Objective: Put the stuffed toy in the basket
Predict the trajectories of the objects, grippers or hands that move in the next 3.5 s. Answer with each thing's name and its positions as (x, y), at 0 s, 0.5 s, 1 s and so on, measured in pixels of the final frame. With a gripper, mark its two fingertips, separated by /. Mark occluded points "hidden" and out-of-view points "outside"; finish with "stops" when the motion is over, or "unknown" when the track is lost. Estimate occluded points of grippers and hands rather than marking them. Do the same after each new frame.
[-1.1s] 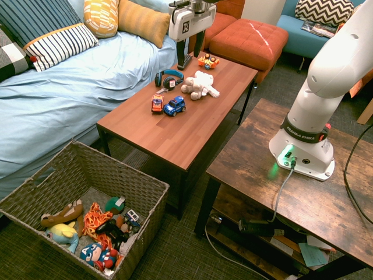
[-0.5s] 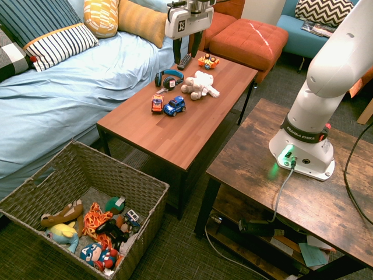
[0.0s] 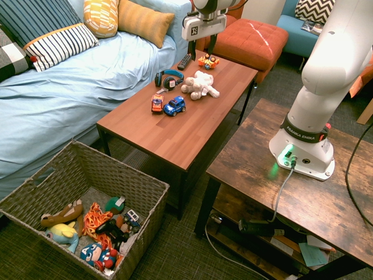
white teddy bear: (199, 85) (199, 85) (199, 85) (199, 87) (199, 88) (170, 107) (136, 128) (105, 148)
robot gripper: (193, 60)/(209, 55) (193, 75)/(209, 71) (192, 90)/(208, 86) (195, 90)/(208, 87) (198, 91)/(209, 87) (170, 109)/(180, 104) (137, 131)/(147, 122) (105, 150)/(116, 139)

